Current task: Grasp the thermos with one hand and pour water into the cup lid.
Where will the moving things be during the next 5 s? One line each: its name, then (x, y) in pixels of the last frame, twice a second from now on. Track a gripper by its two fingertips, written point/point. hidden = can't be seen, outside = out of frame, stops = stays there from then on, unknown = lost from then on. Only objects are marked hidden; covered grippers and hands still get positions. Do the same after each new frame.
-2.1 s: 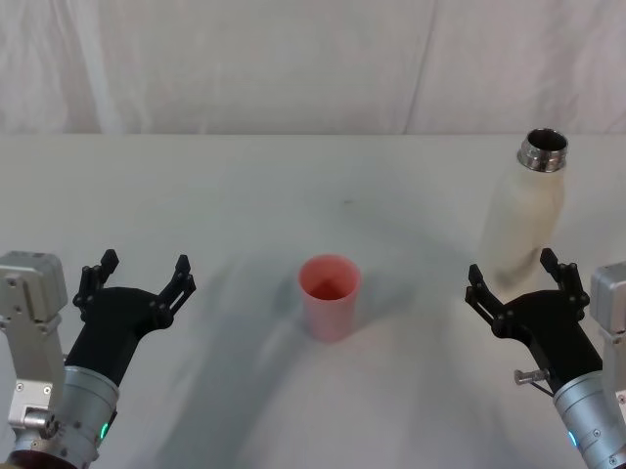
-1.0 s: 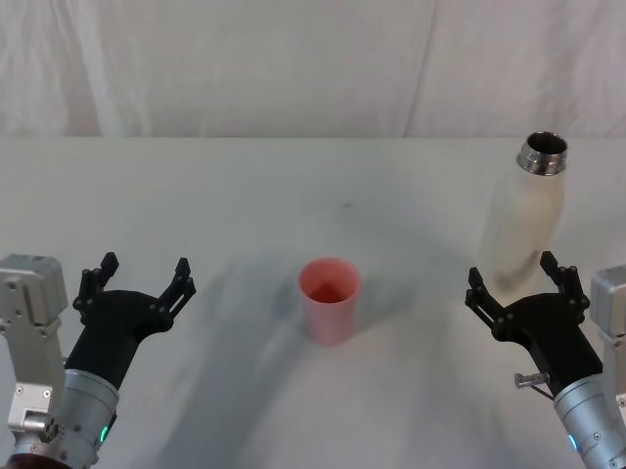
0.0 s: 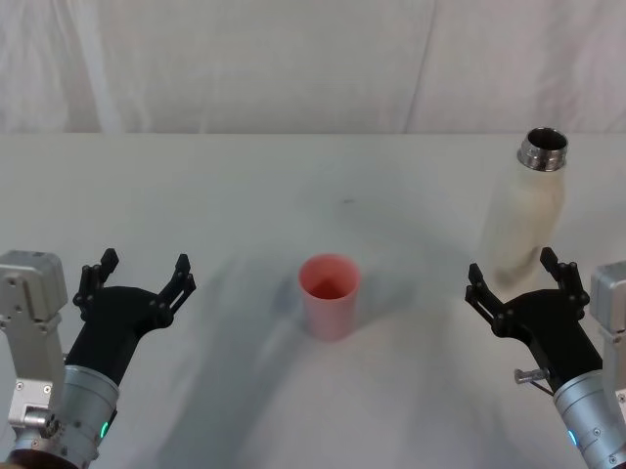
robot's right gripper: (472, 263)/(540, 249) (472, 263)/(540, 249) (472, 263)/(540, 249) (473, 262)/(542, 248) (478, 262)/(547, 250) (487, 262)/(556, 251) (495, 253)/(564, 244) (493, 239)/(562, 232) (491, 230)/(558, 225) (487, 225)/(553, 220) (481, 221)/(546, 215)

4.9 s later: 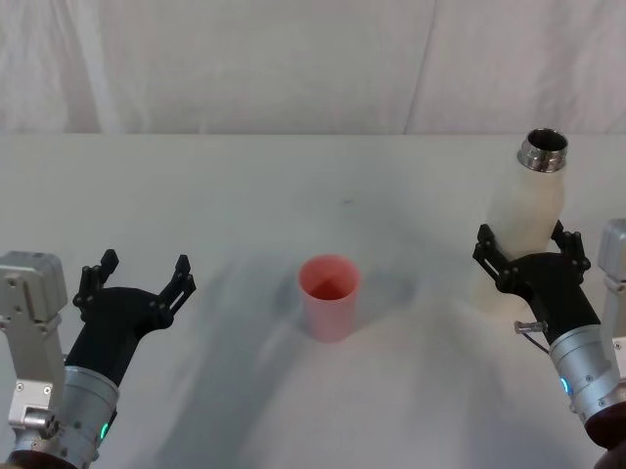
white thermos bottle: (520, 223) (520, 223) (520, 223) (515, 217) (510, 209) (501, 194) (486, 179) (467, 177) (448, 184) (430, 195) (427, 207)
robot's right gripper: (482, 222)/(547, 216) (480, 221)/(545, 215) (482, 221)/(543, 215) (482, 221)/(544, 215) (472, 208)/(535, 196) (461, 196)/(525, 179) (444, 190)/(508, 158) (421, 194)/(481, 151) (406, 204)/(462, 156) (398, 222)/(445, 169) (394, 237)/(430, 180)

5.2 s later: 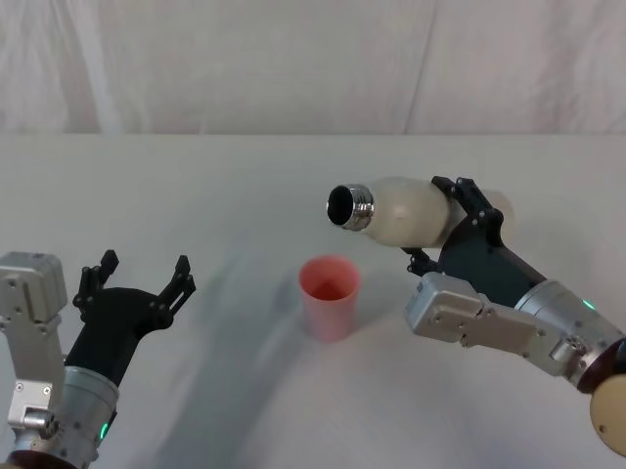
white thermos bottle: (425, 212) (424, 217) (423, 222) (423, 221) (429, 223) (433, 223) (437, 221) (438, 215) (440, 209) stops
robot's right gripper: (392, 243)/(424, 185) (389, 253)/(414, 195) (395, 255)/(414, 197) (398, 253)/(411, 195) (405, 253)/(418, 196) (409, 253)/(421, 197) (413, 251)/(422, 196) (415, 245)/(423, 190) (416, 244)/(423, 189) stops

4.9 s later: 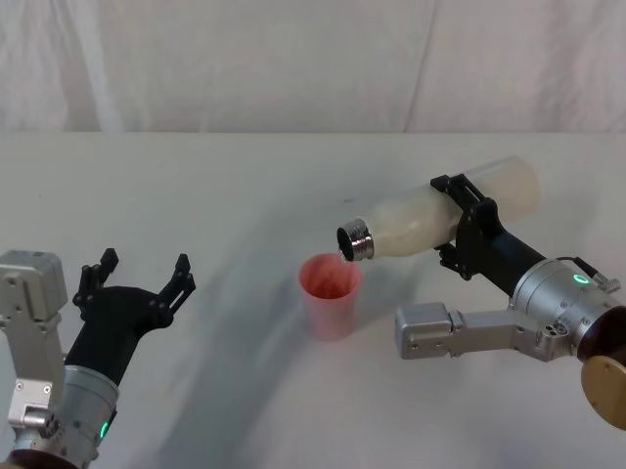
white thermos bottle: (443, 208) (446, 208) (445, 207) (444, 207) (441, 211) (439, 211) (442, 205) (446, 199) (453, 193) (465, 186) (477, 179)
robot's right gripper: (420, 243)/(425, 190) (423, 240)/(428, 187) (424, 239)/(428, 185) (423, 238)/(427, 185) (416, 245)/(423, 191) (409, 245)/(422, 190) (408, 236)/(430, 179) (413, 224)/(447, 168) (422, 220)/(463, 166) (434, 207)/(484, 157) (442, 194)/(500, 151)

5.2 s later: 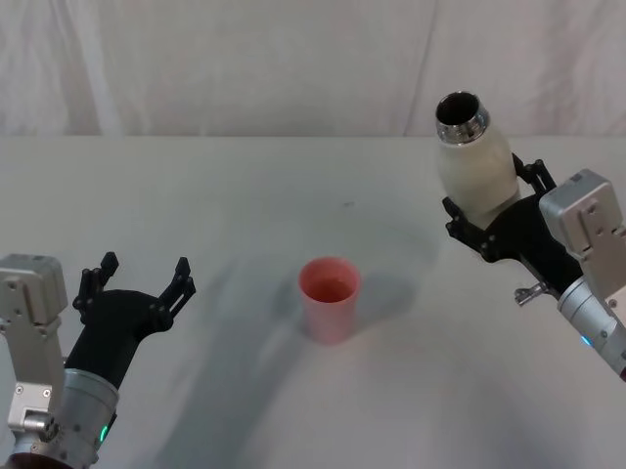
white thermos bottle: (481, 176) (493, 185) (505, 194) (520, 203) (523, 208) (523, 214) stops
robot's right gripper: (442, 195)/(500, 155) (454, 198)/(514, 166) (467, 204)/(527, 180) (484, 206)/(544, 191) (491, 210)/(550, 199) (489, 212)/(546, 201) (487, 214)/(544, 203) (487, 214)/(544, 203) (486, 214)/(546, 202) (491, 215)/(552, 205) (494, 219)/(555, 208)

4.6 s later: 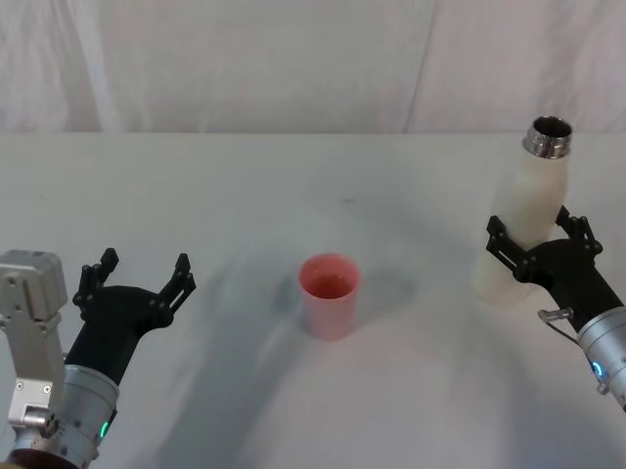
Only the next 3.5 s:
robot's right gripper: (492, 216)/(553, 205) (495, 220)/(556, 209) (502, 230)/(564, 219) (498, 248)/(560, 237) (473, 273)/(535, 256) (455, 285)/(517, 267) stops

